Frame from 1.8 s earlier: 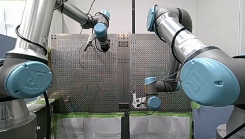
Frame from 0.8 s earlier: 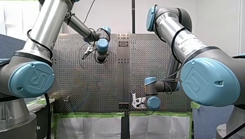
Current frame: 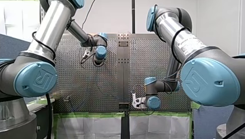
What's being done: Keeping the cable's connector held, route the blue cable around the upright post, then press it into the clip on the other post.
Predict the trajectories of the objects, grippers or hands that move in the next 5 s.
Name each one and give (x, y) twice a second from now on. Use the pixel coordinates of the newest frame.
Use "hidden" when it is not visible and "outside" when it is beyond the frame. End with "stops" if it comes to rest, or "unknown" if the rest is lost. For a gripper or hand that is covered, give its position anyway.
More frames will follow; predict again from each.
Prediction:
robot's left gripper: (99, 62) (99, 67) (98, 72) (98, 78) (99, 82) (100, 89) (103, 92) (107, 96) (107, 94) (108, 96) (109, 95)

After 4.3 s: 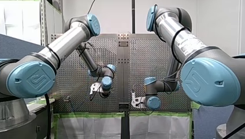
robot's left gripper: (106, 94) (109, 95) (112, 99) (116, 100) (119, 101) (121, 102) (124, 103) (126, 103) (125, 103) stops

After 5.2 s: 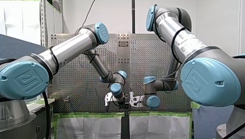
robot's left gripper: (123, 102) (125, 103) (129, 101) (128, 100) (127, 99) (126, 98) (126, 98) (125, 97) (125, 97) (124, 96) (123, 96)
robot's right gripper: (140, 100) (140, 100) (141, 101) (143, 102) (145, 101) (145, 100) (145, 98) (147, 97) (147, 96) (147, 95) (147, 92)

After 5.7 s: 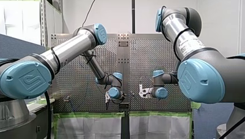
robot's right gripper: (148, 92) (150, 93) (152, 92) (153, 94) (154, 91) (155, 92) (155, 92) (154, 91) stops

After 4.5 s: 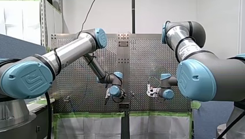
robot's left gripper: (124, 96) (127, 99) (128, 100) (130, 96) (132, 96) (131, 97) (131, 96) (131, 96) (133, 95) stops

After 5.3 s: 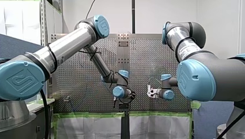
robot's left gripper: (135, 96) (135, 96) (135, 93) (140, 87) (138, 83) (128, 76) (113, 74) (107, 72) (102, 72) stops

